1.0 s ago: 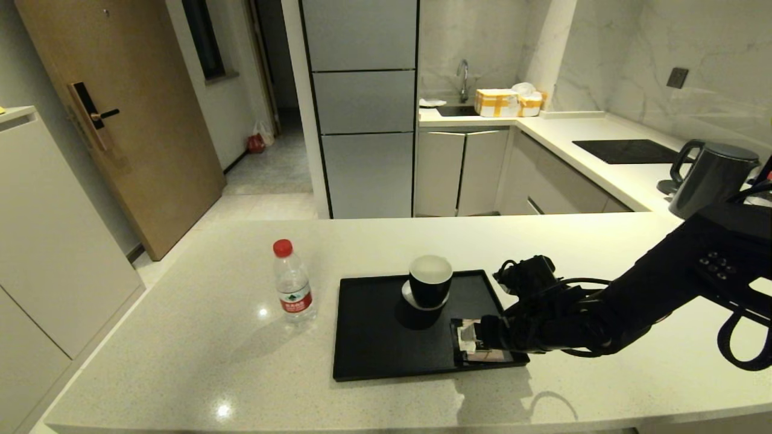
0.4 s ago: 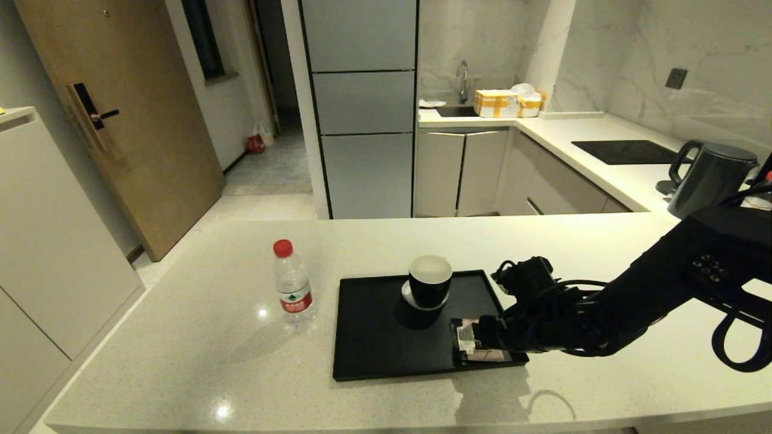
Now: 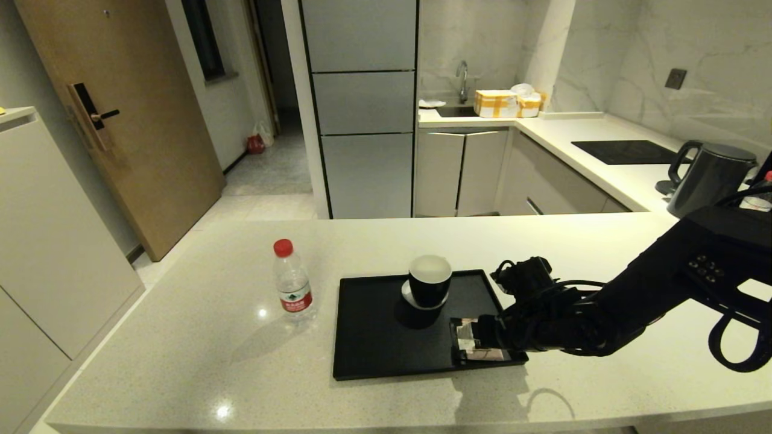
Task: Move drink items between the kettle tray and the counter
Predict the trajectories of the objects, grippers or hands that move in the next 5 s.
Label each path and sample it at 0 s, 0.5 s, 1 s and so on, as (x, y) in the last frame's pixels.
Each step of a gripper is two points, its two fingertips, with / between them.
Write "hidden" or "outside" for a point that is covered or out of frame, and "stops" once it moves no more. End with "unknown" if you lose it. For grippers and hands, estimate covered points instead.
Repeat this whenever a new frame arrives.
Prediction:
pink and black tea packet: (480, 340) (477, 339) (474, 338) (477, 329) (523, 300) (578, 315) (588, 323) (574, 324) stops
robot's right gripper: (459, 344)/(504, 347) (467, 347)/(495, 348) (481, 349)/(482, 349) (484, 339)/(486, 339) (530, 303)/(531, 304) (599, 327)/(600, 327) (602, 327)/(605, 328) (581, 326)/(618, 336) (601, 315)/(635, 322) (725, 315)/(728, 316) outside

